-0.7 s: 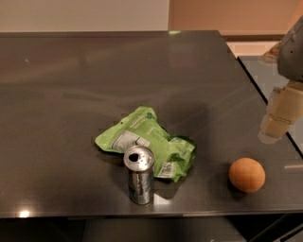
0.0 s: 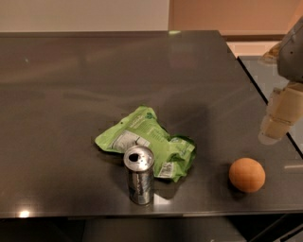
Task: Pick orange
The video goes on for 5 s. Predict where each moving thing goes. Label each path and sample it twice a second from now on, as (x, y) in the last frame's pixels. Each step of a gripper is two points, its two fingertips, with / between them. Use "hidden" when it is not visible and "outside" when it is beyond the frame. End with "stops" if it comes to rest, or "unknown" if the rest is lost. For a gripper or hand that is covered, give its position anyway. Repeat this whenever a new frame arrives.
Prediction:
orange: (247, 175) (247, 175) (247, 175) (247, 175) (247, 175) (247, 175) (247, 175) (251, 166) (256, 158) (262, 145) (271, 125)
robot gripper: (259, 60)/(266, 141) (247, 85)/(265, 174) (234, 110)/(264, 206) (229, 120)/(259, 216) (227, 127)/(258, 219) (232, 132)/(262, 216) (234, 142)/(257, 209) (239, 139)/(258, 195) (243, 136)/(258, 180) (250, 127)/(262, 163) (259, 106)/(270, 143)

